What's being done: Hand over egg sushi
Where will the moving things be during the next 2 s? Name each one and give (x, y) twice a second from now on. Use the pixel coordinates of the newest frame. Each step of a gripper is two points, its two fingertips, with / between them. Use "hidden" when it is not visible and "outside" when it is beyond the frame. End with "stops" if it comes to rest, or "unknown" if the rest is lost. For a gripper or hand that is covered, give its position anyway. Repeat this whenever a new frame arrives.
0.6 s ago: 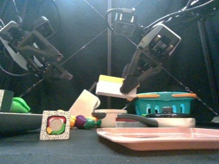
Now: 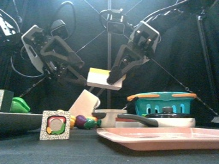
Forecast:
egg sushi: (106, 79) (102, 76) (99, 73) (99, 75) (98, 77)
left gripper: (83, 64)/(87, 83) (90, 69)/(93, 84) (96, 74)/(97, 84) (96, 76)/(93, 82) (95, 78)/(92, 82)
right gripper: (109, 83)/(109, 78) (104, 79)/(105, 75) (101, 76)/(102, 73) (103, 79)/(104, 75) (109, 84)/(109, 79)

